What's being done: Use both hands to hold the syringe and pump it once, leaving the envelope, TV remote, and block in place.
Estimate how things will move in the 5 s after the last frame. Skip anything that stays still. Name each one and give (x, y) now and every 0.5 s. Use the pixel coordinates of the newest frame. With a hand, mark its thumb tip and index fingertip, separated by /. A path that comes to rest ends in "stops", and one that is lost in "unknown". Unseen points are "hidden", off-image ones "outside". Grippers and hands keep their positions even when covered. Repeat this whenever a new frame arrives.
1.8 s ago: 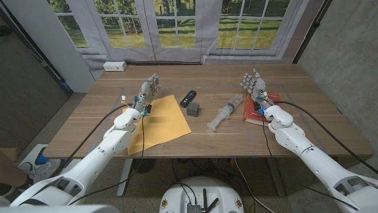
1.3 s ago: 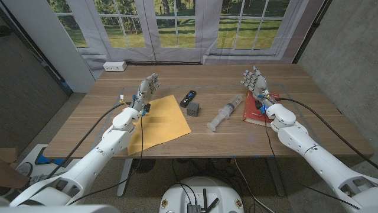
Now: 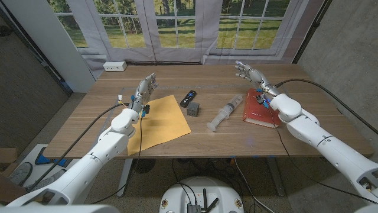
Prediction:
left robot hand: (157, 85)/(154, 74) (156, 86)/(154, 74) (155, 87)/(154, 75) (155, 87)/(153, 76) (155, 88)/(153, 77) (155, 90)/(153, 78) (155, 92)/(154, 80) (155, 95)/(154, 83) (155, 96)/(154, 85) stops
right robot hand: (240, 76)/(237, 62) (236, 76)/(232, 64) (232, 78)/(228, 68) (231, 83)/(226, 72) (233, 89)/(225, 77) (237, 94)/(225, 80) (239, 99)/(225, 85) (242, 102)/(224, 89) (243, 104)/(224, 91) (243, 106)/(223, 95) (243, 108)/(223, 98)

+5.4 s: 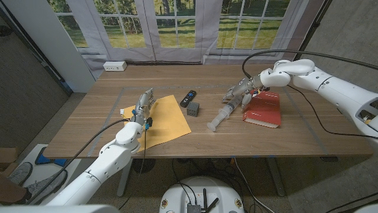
large clear plastic syringe: (226, 112) (226, 112) (226, 112) (227, 112) (227, 113) (226, 113) (225, 111) (224, 110) (222, 106) (220, 102) (216, 96)
right robot hand: (243, 110)/(223, 101) (242, 111)/(223, 102) (241, 110)/(225, 103) (241, 109)/(226, 103) (240, 109)/(229, 103) (238, 108)/(228, 102) (238, 107)/(228, 101) (238, 105)/(227, 99) (236, 103)/(226, 96) (234, 101)/(226, 93) (232, 96)/(225, 88)

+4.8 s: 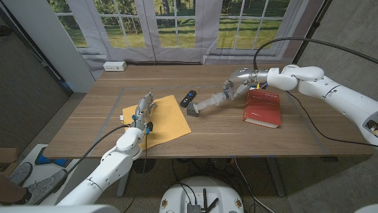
large clear plastic syringe: (218, 98) (214, 91) (211, 83) (211, 80) (212, 80) (214, 79) (213, 80) (213, 81) (212, 81) (211, 80) (210, 79)
left robot hand: (156, 104)/(151, 92) (157, 98)/(153, 87) (157, 92)/(155, 81) (159, 86)/(158, 75) (159, 81)/(159, 70) (159, 74)/(160, 63) (163, 66)/(163, 55) (167, 58)/(168, 47) (171, 51)/(173, 41) (174, 49)/(180, 40) (176, 51)/(184, 43)
right robot hand: (233, 98)/(225, 90) (231, 93)/(224, 85) (228, 89)/(222, 79) (226, 89)/(222, 79) (225, 91)/(223, 82) (225, 92)/(224, 83) (223, 93)/(222, 85) (221, 94)/(220, 86) (220, 94)/(219, 86) stops

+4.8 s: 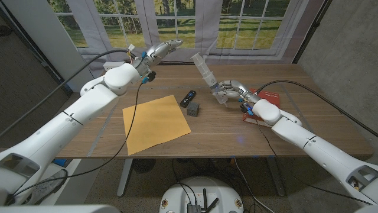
left robot hand: (175, 50)/(182, 41) (177, 52)/(187, 45) (179, 54)/(191, 48) (182, 55)/(194, 50) (183, 56)/(196, 52) (184, 57)/(197, 53) (185, 58)/(198, 54) (185, 60)/(198, 55) (186, 62)/(198, 58) (187, 64)/(199, 59) (187, 65)/(200, 61)

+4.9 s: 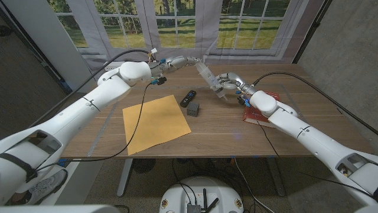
left robot hand: (187, 64)/(200, 61) (188, 66)/(201, 62) (189, 67)/(202, 64) (188, 68)/(202, 64) (187, 68)/(201, 64) (186, 67)/(199, 63) (183, 63)/(194, 60) (178, 62)/(189, 57) (173, 62)/(183, 55) (168, 64)/(176, 55) (162, 69)/(167, 59)

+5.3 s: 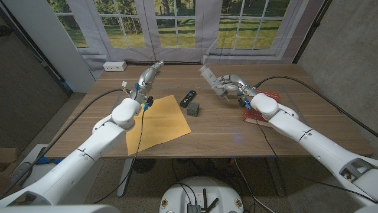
large clear plastic syringe: (214, 82) (213, 82) (214, 83) (214, 84) (216, 85) (216, 87) (217, 89) (217, 91) (218, 94) (218, 97) (217, 98)
left robot hand: (159, 72)/(164, 62) (155, 78)/(157, 66) (153, 82)/(154, 71) (152, 86)/(151, 75) (151, 90)/(150, 78) (151, 91)/(149, 80) (152, 92)/(149, 81) (152, 94)/(150, 82) (153, 95)/(150, 83) stops
right robot hand: (217, 87)/(217, 80) (216, 87)/(216, 80) (217, 87)/(217, 80) (217, 88)/(217, 80) (219, 89)/(219, 82) (220, 91)/(220, 83) (222, 92)/(220, 84) (223, 94)/(220, 86) (224, 97)/(220, 88) (224, 100)/(220, 91) (224, 101)/(220, 92)

